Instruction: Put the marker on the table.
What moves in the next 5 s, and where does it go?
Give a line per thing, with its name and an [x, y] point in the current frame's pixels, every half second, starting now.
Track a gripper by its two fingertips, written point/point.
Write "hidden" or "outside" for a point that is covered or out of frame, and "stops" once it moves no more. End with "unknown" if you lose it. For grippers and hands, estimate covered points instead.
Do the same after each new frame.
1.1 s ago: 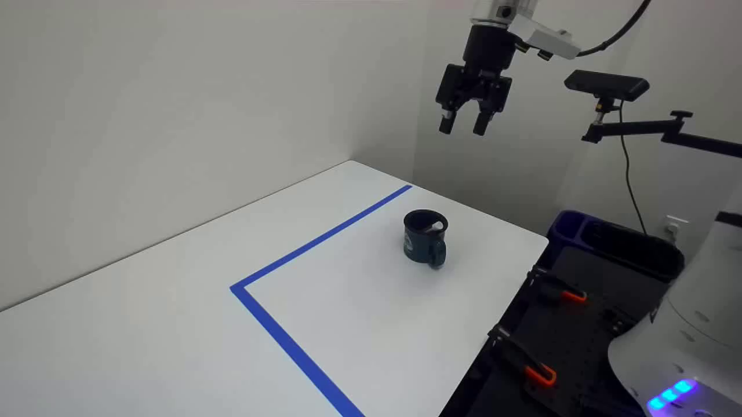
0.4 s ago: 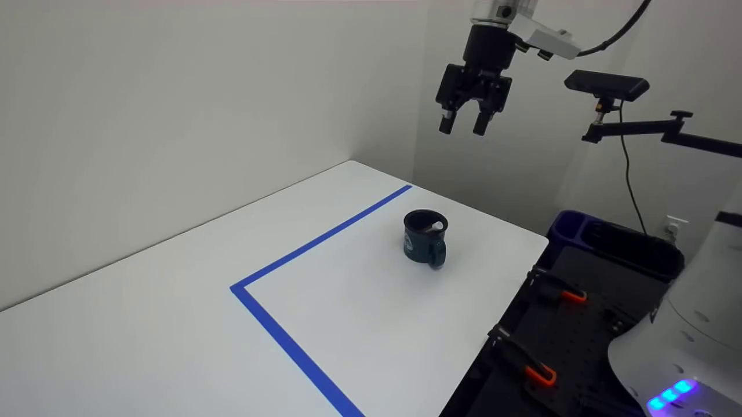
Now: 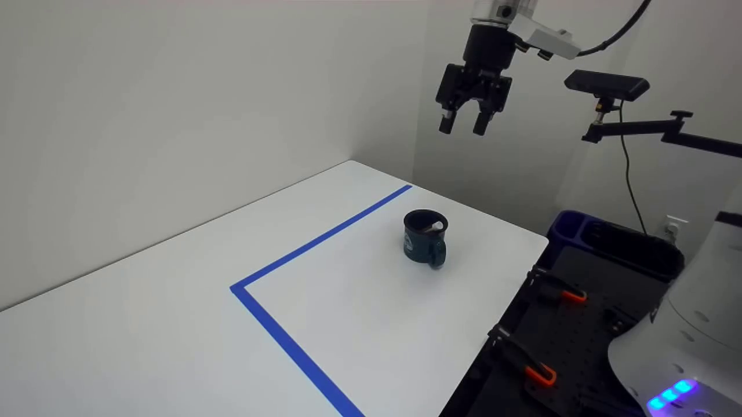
gripper: [475, 133]/[445, 132] [474, 134]/[444, 133] [457, 147]/[424, 148] [446, 177]/[412, 180] [451, 199]/[420, 203] [446, 208]/[417, 214] [443, 214]/[414, 220] [438, 217]/[417, 222] [438, 220]/[418, 225] [439, 226]/[420, 230] [436, 229]/[424, 232]

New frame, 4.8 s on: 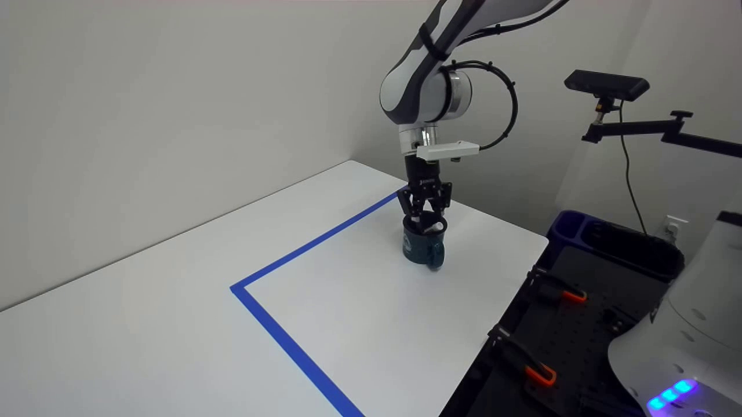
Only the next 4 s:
white marker with brown cap: [427, 231] [427, 232] [423, 217] [419, 201] [403, 198] [381, 214] [374, 231] [374, 240] [370, 240]
gripper: [438, 227]/[421, 231] [434, 230]/[427, 232] [435, 226]/[428, 227] [428, 199]/[421, 200] [410, 196]/[402, 197] [388, 216]/[380, 217] [380, 238]/[373, 239] [380, 247]/[372, 248] [385, 238]/[361, 239]

